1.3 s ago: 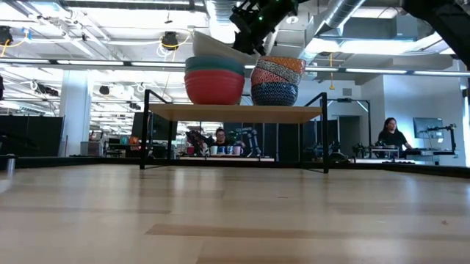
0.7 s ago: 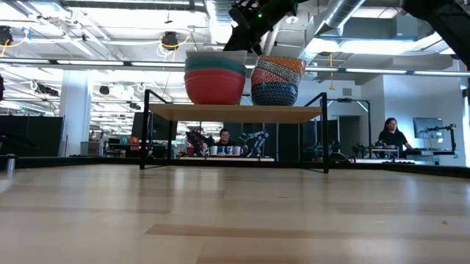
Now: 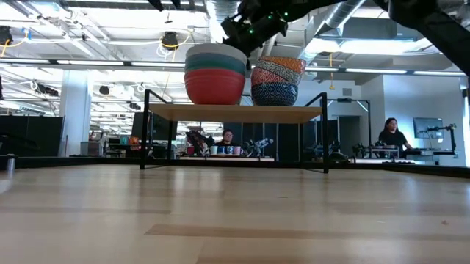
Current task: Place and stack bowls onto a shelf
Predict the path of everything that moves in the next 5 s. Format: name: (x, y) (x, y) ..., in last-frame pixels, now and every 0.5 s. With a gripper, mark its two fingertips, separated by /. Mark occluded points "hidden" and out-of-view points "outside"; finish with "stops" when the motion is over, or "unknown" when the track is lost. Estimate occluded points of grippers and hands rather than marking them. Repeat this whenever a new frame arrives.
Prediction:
robot's left gripper: (166, 9)/(181, 6) (160, 3)/(175, 0) outside outside (164, 15)/(165, 14) (164, 20)/(164, 20) (164, 22)/(165, 22) (165, 24)/(165, 24) (160, 14)/(161, 14) outside outside
robot's right gripper: (210, 64)/(213, 69) (217, 28)/(219, 33) (231, 2)/(233, 10) outside (236, 54)/(237, 56) (218, 82)/(218, 82) (219, 85)/(220, 85) (216, 85)/(216, 85) (201, 66)/(202, 65) outside outside

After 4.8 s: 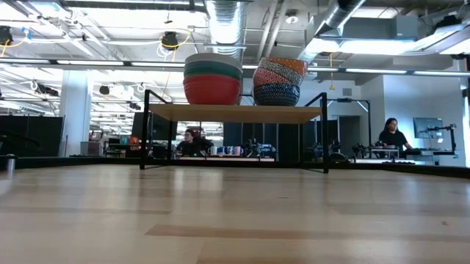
robot's left gripper: outside outside (119, 19)/(119, 19) (114, 28)/(114, 28) (115, 53)/(115, 53) (112, 63)/(112, 63) stops
robot's right gripper: outside outside (378, 6)/(378, 6) (374, 42)/(374, 42) (377, 59)/(377, 59) (372, 63)/(370, 65) stops

